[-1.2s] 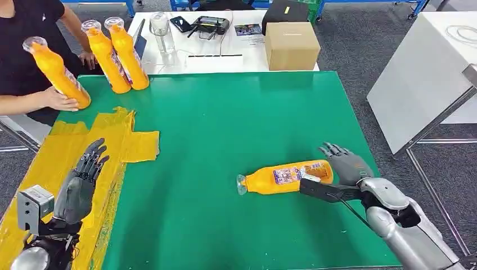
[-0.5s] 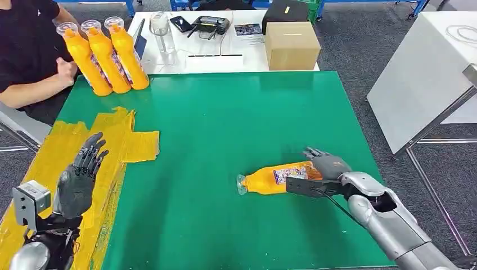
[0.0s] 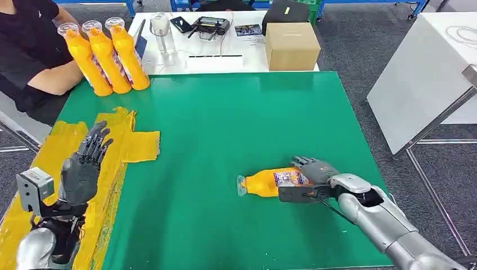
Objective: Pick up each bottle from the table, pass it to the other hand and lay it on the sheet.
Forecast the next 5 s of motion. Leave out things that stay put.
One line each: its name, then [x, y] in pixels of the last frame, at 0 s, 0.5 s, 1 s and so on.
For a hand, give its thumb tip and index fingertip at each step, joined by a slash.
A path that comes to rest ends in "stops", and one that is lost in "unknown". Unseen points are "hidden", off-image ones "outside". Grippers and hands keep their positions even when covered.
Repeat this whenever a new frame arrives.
orange juice bottle: [285, 181] [283, 181] [274, 157] [250, 138] [221, 137] [193, 140] [157, 172] [143, 181] [143, 183] [136, 180] [119, 189]
left robot hand: [69, 160]/[104, 122] [74, 156]/[109, 121] [63, 168]/[101, 130] [96, 182]/[125, 134] [140, 187]/[151, 131] [168, 192]/[161, 130] [152, 190]/[144, 129] [144, 190]/[148, 133] [144, 192]/[154, 157] [150, 186]/[145, 157] [138, 197]/[138, 168]
right robot hand: [295, 192]/[291, 161] [295, 193]/[292, 165] [276, 182]/[288, 149] [247, 174]/[267, 134] [223, 175]/[240, 135] [202, 179]/[215, 138] [183, 203]/[180, 160] [174, 211]/[167, 167] [172, 215]/[164, 169] [164, 227]/[168, 165] [192, 219]/[191, 151]

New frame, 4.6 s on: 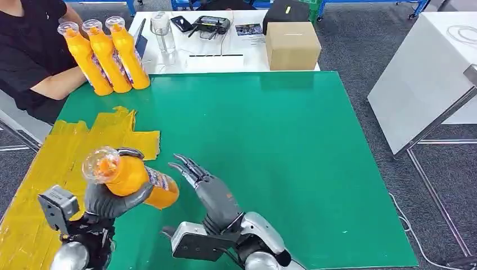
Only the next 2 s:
orange juice bottle: [134, 179] [115, 191] [96, 204] [92, 204] [95, 207]
left robot hand: [151, 184]/[143, 156] [135, 201]/[136, 171] [118, 217]/[129, 187] [110, 222]/[126, 187] [119, 205]/[123, 159]
right robot hand: [162, 230]/[169, 163] [199, 216]/[196, 148] [236, 201]/[223, 134] [250, 194]/[233, 127] [243, 203]/[233, 135]
human hand on the left: outside outside outside [66, 52]/[71, 48] [66, 120]/[60, 128]

